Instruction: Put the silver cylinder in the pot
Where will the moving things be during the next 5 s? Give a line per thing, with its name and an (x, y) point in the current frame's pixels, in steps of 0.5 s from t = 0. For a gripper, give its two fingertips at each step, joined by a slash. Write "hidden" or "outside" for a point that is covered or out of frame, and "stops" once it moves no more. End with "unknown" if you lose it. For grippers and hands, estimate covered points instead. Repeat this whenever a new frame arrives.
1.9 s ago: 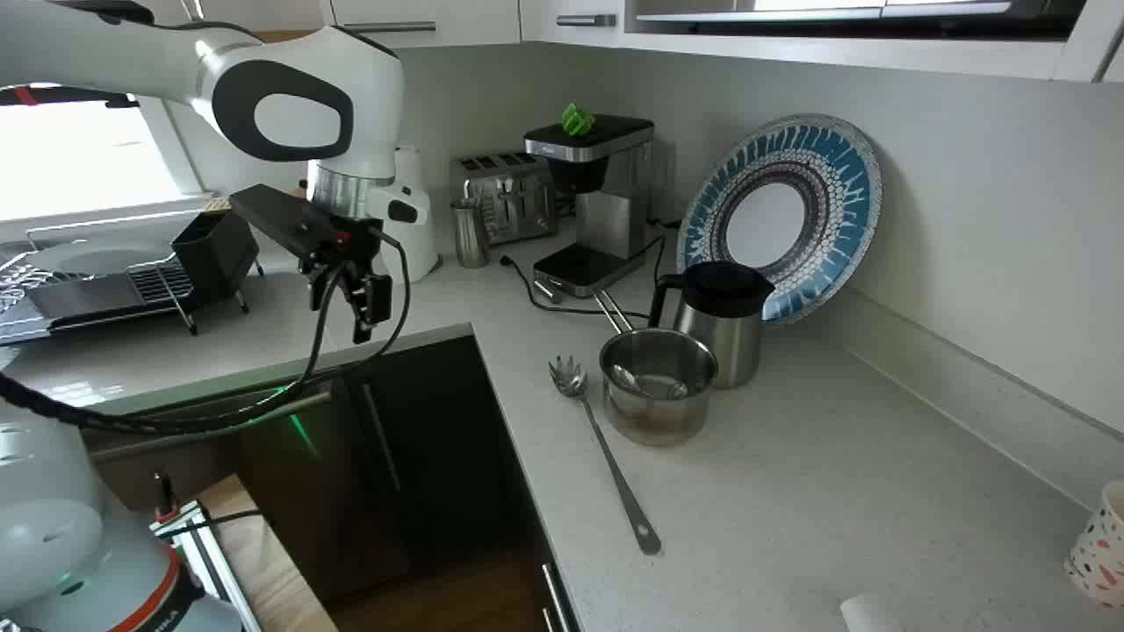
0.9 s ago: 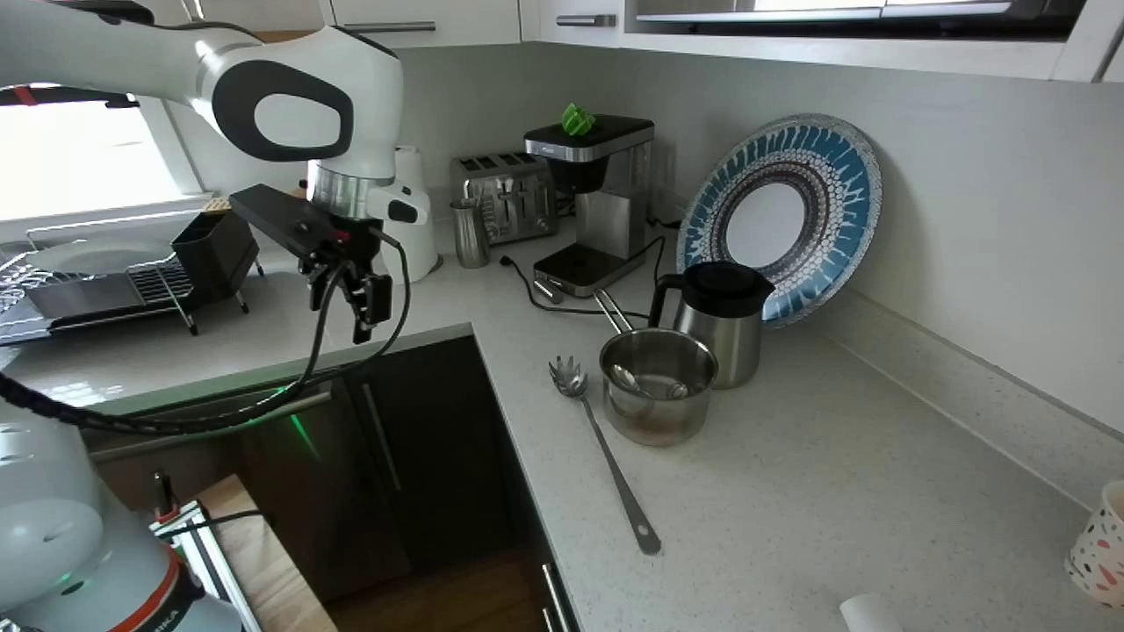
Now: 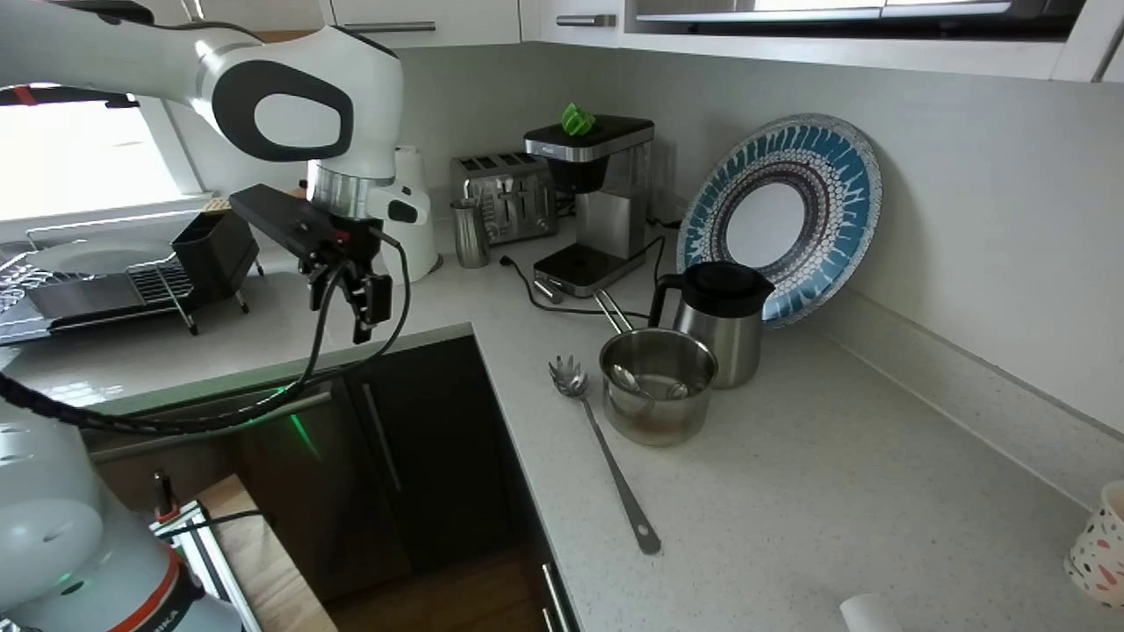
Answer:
gripper: (362, 342)/(321, 312) (362, 342)/(321, 312) (372, 333)/(334, 302) (459, 263)/(433, 230) (514, 273)/(490, 251) (498, 279)/(468, 260) (487, 291)/(448, 276) (503, 291)/(461, 276) (510, 290)/(464, 288) (547, 276)/(505, 287) (551, 270)/(509, 282)

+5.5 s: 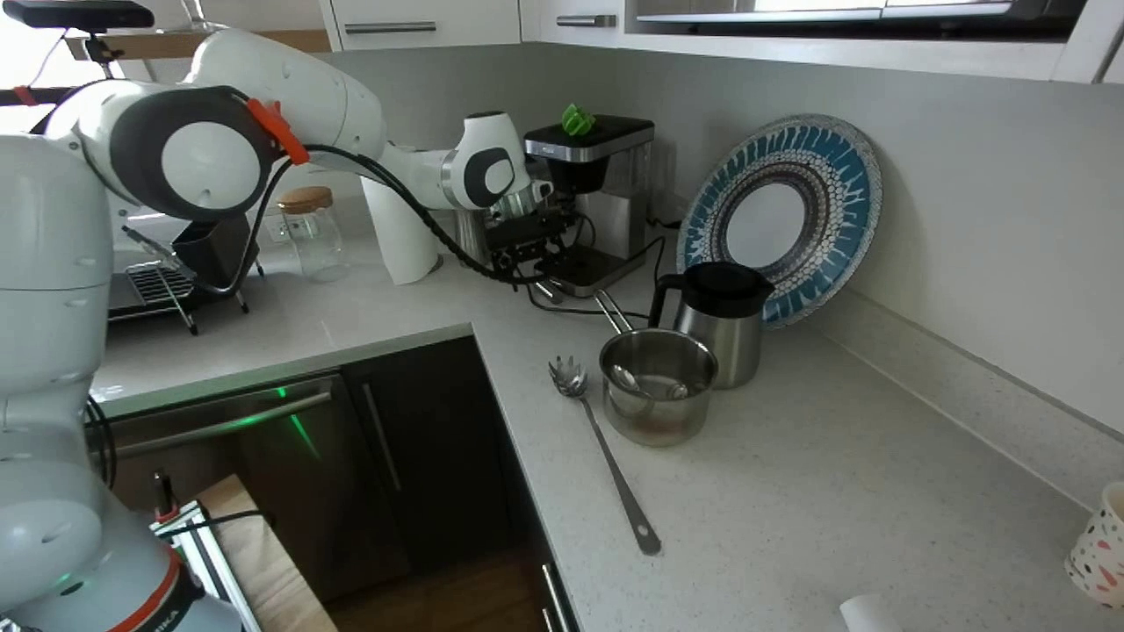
small silver cylinder: (548, 290) (548, 290) (548, 290) (544, 290) (526, 280) (513, 274) (527, 266) (553, 278) (569, 308) (590, 327) (625, 347)
gripper: (558, 278)/(519, 289) (563, 287)/(530, 297) (562, 284)/(537, 292) (558, 296)/(541, 300) (532, 288)/(517, 293) (530, 278)/(514, 283) (534, 274)/(518, 278) (585, 273)/(569, 276) (586, 320)/(566, 323) (611, 337)/(589, 340) (638, 340)/(611, 338)

